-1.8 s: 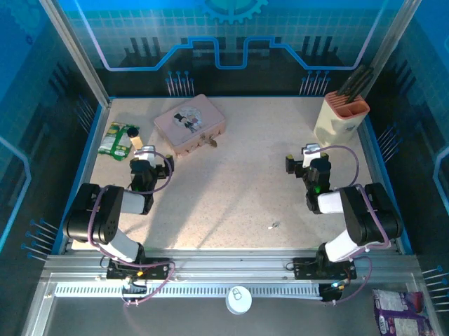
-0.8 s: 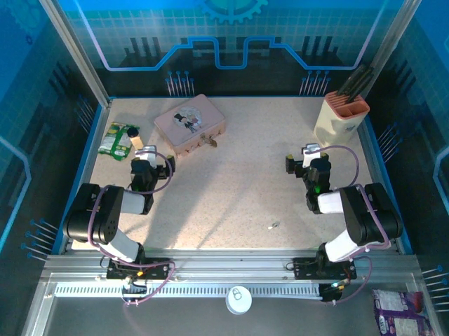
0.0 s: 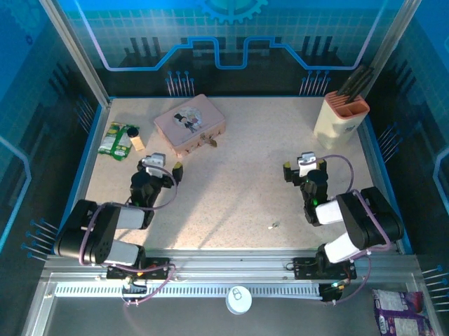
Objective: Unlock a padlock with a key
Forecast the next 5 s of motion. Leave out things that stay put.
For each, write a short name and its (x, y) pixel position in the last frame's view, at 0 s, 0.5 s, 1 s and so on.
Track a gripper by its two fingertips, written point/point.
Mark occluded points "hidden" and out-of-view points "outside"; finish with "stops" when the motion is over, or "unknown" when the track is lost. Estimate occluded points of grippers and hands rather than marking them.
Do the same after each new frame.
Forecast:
robot's left gripper: (153, 156)/(177, 161) (147, 147)/(171, 147) (139, 173)/(159, 165) (176, 191)/(196, 191) (184, 199)/(204, 203) (184, 192)/(206, 194) (189, 197)/(211, 198) (191, 198)/(212, 199) (190, 196)/(212, 197) (195, 196)/(216, 197) (222, 189)/(238, 204)
robot's right gripper: (292, 162)/(317, 160) (262, 142)/(290, 132) (279, 165)/(305, 162) (266, 196)/(289, 193) (268, 216)/(284, 214) (267, 217)/(284, 214) (271, 221)/(282, 219) (274, 223)/(280, 222) (277, 221)/(278, 221) (272, 211)/(273, 211) (263, 193)/(263, 194)

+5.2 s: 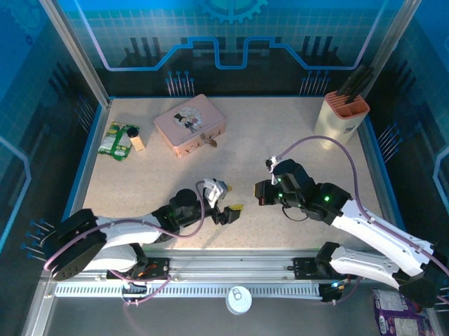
small silver key: hidden (250, 186) (250, 187) (250, 186) (252, 184) (255, 182) (252, 185) (245, 193) (239, 200) stops
robot's left gripper: (232, 187)/(243, 204) (247, 187)/(252, 199) (248, 186)/(252, 195) (249, 186)/(251, 192) (250, 188)/(250, 188) (251, 186)/(251, 186) (244, 185)/(244, 186) (231, 196)/(231, 197) (233, 201)/(233, 201) stops
robot's right gripper: (258, 186)/(258, 186) (255, 181)/(255, 181) (254, 183)/(254, 183) (253, 183)/(253, 183) (253, 183)/(254, 183) (262, 181)/(267, 181) (267, 191)/(276, 188) (249, 199)/(253, 192) (242, 205)/(244, 198) (241, 205)/(244, 196) (243, 202)/(247, 193)

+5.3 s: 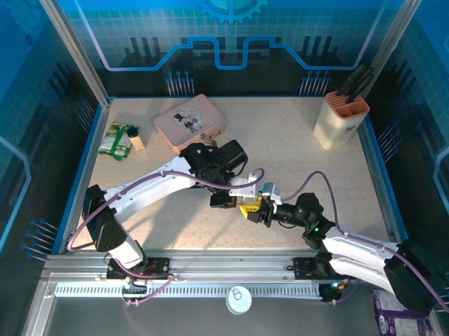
small silver key: (239, 203) (238, 204) (238, 205) (240, 202) (249, 195) (257, 188) (263, 184) (266, 187) (269, 190) (269, 192) (269, 194)
pink tin box: (190, 125) (190, 125) (190, 125) (190, 125) (190, 125) (190, 125) (190, 125) (190, 125) (190, 125) (190, 125) (196, 132)
robot's left gripper: (233, 204)/(233, 204) (233, 204)/(233, 204) (234, 204)/(233, 204) (234, 196)/(233, 202) (221, 174)/(229, 186) (192, 160)/(205, 158) (201, 152)/(212, 145) (209, 147)/(217, 139) (207, 143)/(214, 134) (209, 139)/(211, 137) (210, 144)/(212, 143)
robot's right gripper: (242, 204)/(244, 196) (241, 202)/(242, 198) (241, 202)/(241, 201) (243, 199)/(243, 198) (251, 189)/(251, 188) (259, 182)/(259, 182) (269, 185)/(269, 185) (272, 188)/(272, 188) (274, 190)/(274, 189) (273, 192)/(273, 192) (274, 194)/(274, 194)

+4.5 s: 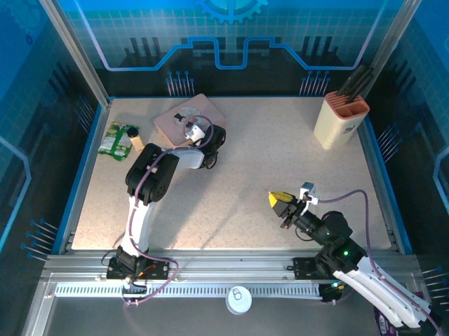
small silver key: (269, 192) (269, 194) (269, 195) (269, 195) (267, 195) (266, 194) (264, 195) (263, 196) (263, 197) stops
pink tin box: (190, 125) (196, 132) (206, 142) (231, 161) (226, 167) (226, 167) (226, 167) (225, 168) (225, 166) (227, 163) (230, 159)
small brass padlock: hidden hidden hidden hidden hidden (225, 194) (225, 194) (224, 194) (226, 193) (235, 192) (243, 191)
robot's left gripper: (209, 139)/(211, 137) (210, 144)/(212, 143) (224, 162)/(226, 162) (236, 187)/(238, 188) (227, 194)/(233, 196) (220, 194)/(231, 197) (225, 196)/(233, 198) (228, 197)/(230, 197) (229, 197)/(231, 197) (237, 193)/(238, 192) (243, 187)/(244, 186)
robot's right gripper: (273, 192)/(273, 192) (274, 194)/(274, 194) (274, 196)/(275, 196) (275, 197)/(275, 196) (273, 196)/(273, 196) (272, 196)/(273, 196) (269, 196)/(269, 196) (268, 196)/(269, 196) (268, 199)/(268, 199) stops

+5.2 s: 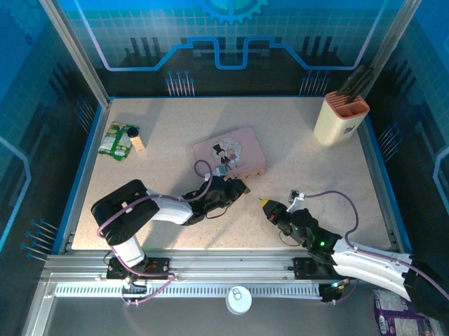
small silver key: (260, 199) (257, 192) (250, 189) (250, 188) stops
robot's right gripper: (265, 200)/(265, 200) (261, 192)/(261, 192) (254, 190)/(254, 190) (255, 188)/(255, 188) (256, 187)/(256, 188) (256, 187)/(256, 187) (256, 186)/(256, 186) (255, 185)/(255, 186) (255, 185)/(255, 185) (253, 185)/(253, 185) (251, 184)/(251, 184)

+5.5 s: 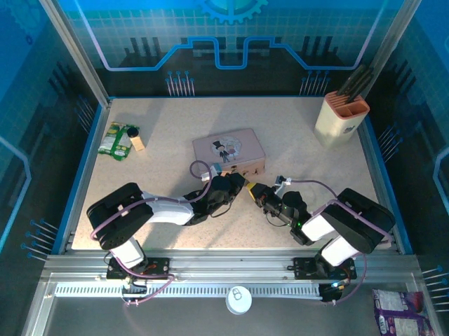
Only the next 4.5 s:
small silver key: (248, 184) (248, 183) (253, 190) (251, 194) (249, 196) hidden hidden hidden (245, 199) (243, 201)
pink tin box: (229, 156) (229, 156) (236, 158) (236, 162) (235, 165) stops
small brass padlock: (244, 181) (245, 181) (250, 186) (248, 189) (246, 192) (246, 192) (245, 192) (244, 193) (243, 194) (241, 197)
robot's left gripper: (243, 177)/(244, 176) (244, 176)/(245, 175) (248, 181)/(249, 180) (246, 184)/(247, 183) (244, 185)/(245, 184) (244, 186)/(245, 185) (243, 187)/(244, 185) (242, 188)/(244, 187) (242, 189)/(243, 188) (239, 192)/(240, 191)
robot's right gripper: (251, 184)/(251, 184) (251, 181)/(252, 183) (266, 174)/(270, 179) (253, 201)/(260, 196) (252, 200)/(257, 195) (251, 197)/(254, 194) (250, 197)/(252, 195) (249, 197)/(250, 196) (247, 200)/(248, 200) (243, 203)/(243, 203)

